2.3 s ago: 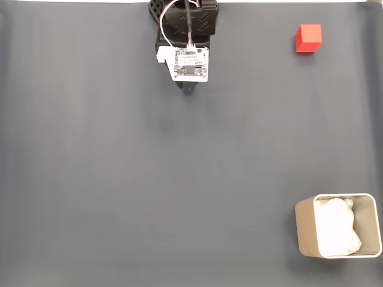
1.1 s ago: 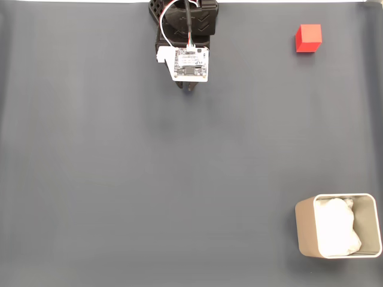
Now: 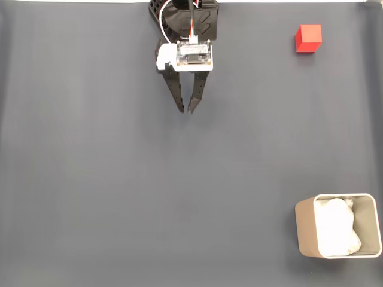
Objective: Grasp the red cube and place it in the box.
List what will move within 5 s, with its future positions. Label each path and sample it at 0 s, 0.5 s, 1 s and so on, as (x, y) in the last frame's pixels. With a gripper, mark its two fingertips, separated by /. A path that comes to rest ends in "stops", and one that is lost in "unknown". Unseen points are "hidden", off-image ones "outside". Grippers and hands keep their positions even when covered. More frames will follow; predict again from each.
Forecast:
black robot gripper: (183, 112)/(190, 114) (183, 119)/(191, 120) (194, 121)/(202, 122) (213, 120)/(221, 120) (233, 113)/(242, 112) (260, 88)/(267, 84) (286, 63)/(293, 56) (300, 46)/(307, 36) (296, 38)/(301, 26) (300, 36)/(304, 16) (309, 37)/(312, 7)

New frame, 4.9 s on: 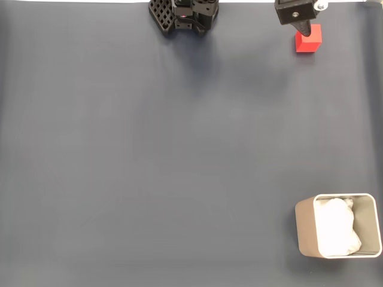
black robot gripper: (308, 36)/(311, 7) (307, 42)/(311, 11) (305, 48)/(310, 16) (308, 52)/(313, 20) (312, 54)/(316, 22) (315, 54)/(318, 22) (311, 54)/(315, 22) (305, 52)/(310, 21) (308, 52)/(312, 22) (310, 51)/(314, 24) (310, 51)/(314, 28)

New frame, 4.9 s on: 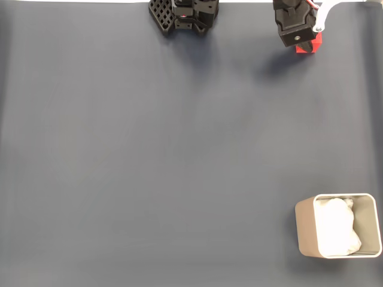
red cube: (308, 39) (308, 40) (308, 40) (309, 42) (314, 60) (320, 94) (325, 129) (328, 168) (345, 199) (346, 216) (347, 221)
black robot gripper: (310, 51)/(314, 28) (310, 51)/(314, 29) (309, 51)/(313, 29) (310, 54)/(315, 32) (312, 72)/(321, 49) (314, 106)/(331, 82) (315, 141)/(339, 117) (315, 180)/(344, 156) (331, 212)/(360, 188) (333, 229)/(360, 206) (334, 233)/(361, 211)

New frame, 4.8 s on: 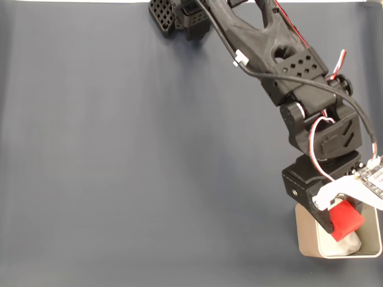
red cube: (344, 221) (352, 222) (353, 222) (348, 222) (341, 221) (334, 221) stops
black robot gripper: (331, 233)/(358, 210) (339, 235)/(365, 212) (341, 235)/(367, 213) (340, 234)/(369, 210) (341, 234)/(373, 206) (342, 234)/(378, 202) (342, 234)/(378, 202) (342, 234)/(378, 202) (342, 235)/(362, 219) (285, 223)/(296, 220) (226, 181)/(236, 181)

